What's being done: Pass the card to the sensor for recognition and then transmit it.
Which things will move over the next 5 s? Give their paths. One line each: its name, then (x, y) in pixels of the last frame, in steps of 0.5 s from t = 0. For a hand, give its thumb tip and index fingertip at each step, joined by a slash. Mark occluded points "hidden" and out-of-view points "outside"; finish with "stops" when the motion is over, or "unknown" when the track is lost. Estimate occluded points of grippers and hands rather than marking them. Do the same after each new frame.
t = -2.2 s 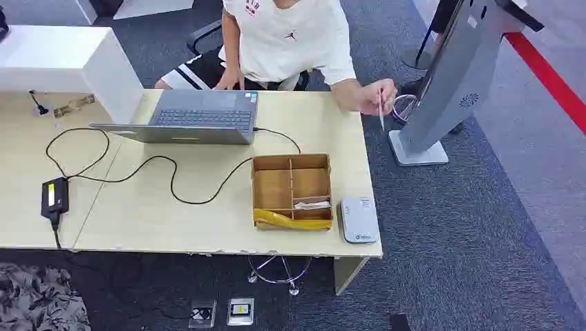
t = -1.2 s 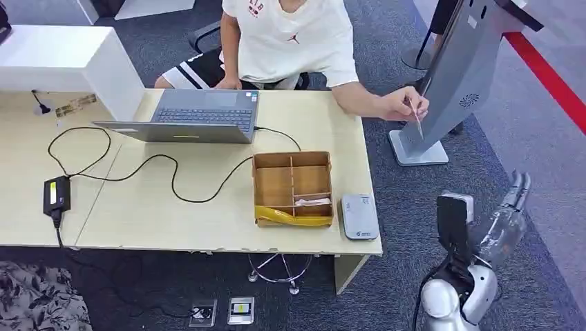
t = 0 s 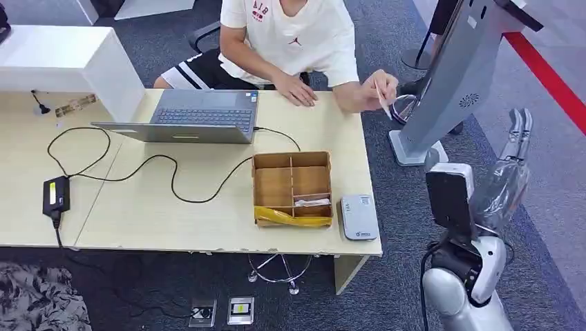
small printed card: (383, 101) (364, 96) (361, 115) (357, 133) (355, 151) (362, 168) (369, 184) (369, 200) (356, 217) (354, 210) (354, 196)
robot hand: (432, 151)/(515, 111) (375, 156)/(433, 100) (367, 155)/(403, 115) (359, 154)/(373, 130) (353, 156)/(350, 146) (358, 173)/(357, 162) (362, 189)/(365, 179) (361, 207)/(364, 196) (351, 225)/(350, 214) (349, 218)/(346, 207) (348, 205)/(345, 194)
human hand on the left: (310, 91)/(318, 99) (311, 94)/(320, 101) (311, 94)/(320, 101) (311, 94)/(320, 101) (308, 93)/(316, 101) (291, 90)/(294, 98) (274, 87)/(272, 94) (262, 85)/(258, 93) stops
human hand on the right: (376, 93)/(384, 91) (354, 88)/(363, 84) (349, 107)/(358, 105) (345, 127)/(353, 125) (339, 141)/(348, 141) (333, 135)/(342, 135) (326, 129)/(335, 129) (323, 126)/(331, 126) (323, 127)/(331, 127) (330, 143)/(343, 144) (339, 163)/(358, 166)

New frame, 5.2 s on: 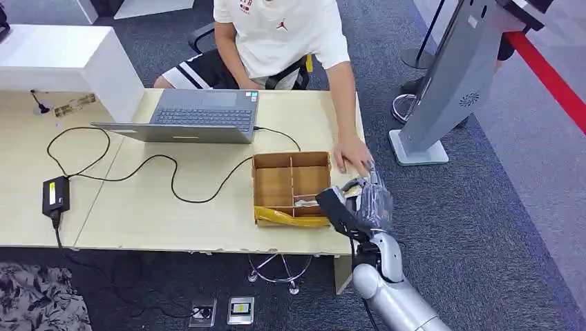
small printed card: (354, 191) hidden hidden hidden hidden hidden (320, 148) (287, 107) (303, 109) (310, 113) (311, 114)
robot hand: (348, 199)/(344, 188) (312, 169)/(308, 157) (276, 139)/(271, 126) (283, 135)/(283, 115) (284, 141)/(293, 99) (282, 165)/(295, 102) (277, 202)/(282, 137) (278, 229)/(272, 171) (287, 235)/(279, 182) (295, 230)/(288, 182) (300, 224)/(295, 184)
human hand on the right: (342, 171)/(363, 175) (305, 142)/(321, 147) (267, 113)/(279, 120) (281, 113)/(291, 121) (301, 116)/(309, 126) (315, 127)/(323, 137) (310, 141)/(320, 146) (284, 99)/(289, 108) (304, 99)/(309, 104) (313, 103)/(322, 109) (315, 104)/(327, 112)

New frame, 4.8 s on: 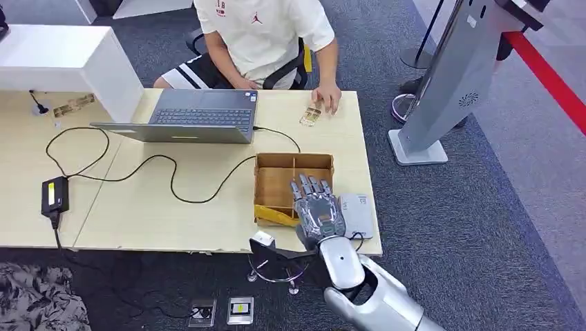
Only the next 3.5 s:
robot hand: (299, 227)/(293, 182) (303, 221)/(299, 186) (307, 218)/(304, 184) (310, 216)/(308, 188) (313, 212)/(312, 192) (312, 187)/(314, 164) (304, 146)/(306, 120) (296, 104)/(297, 77)
human hand on the right: (315, 104)/(327, 112) (314, 104)/(327, 112) (315, 104)/(328, 112) (315, 104)/(328, 113) (315, 104)/(328, 113) (315, 104)/(328, 113) (302, 99)/(314, 108) (289, 94)/(300, 103)

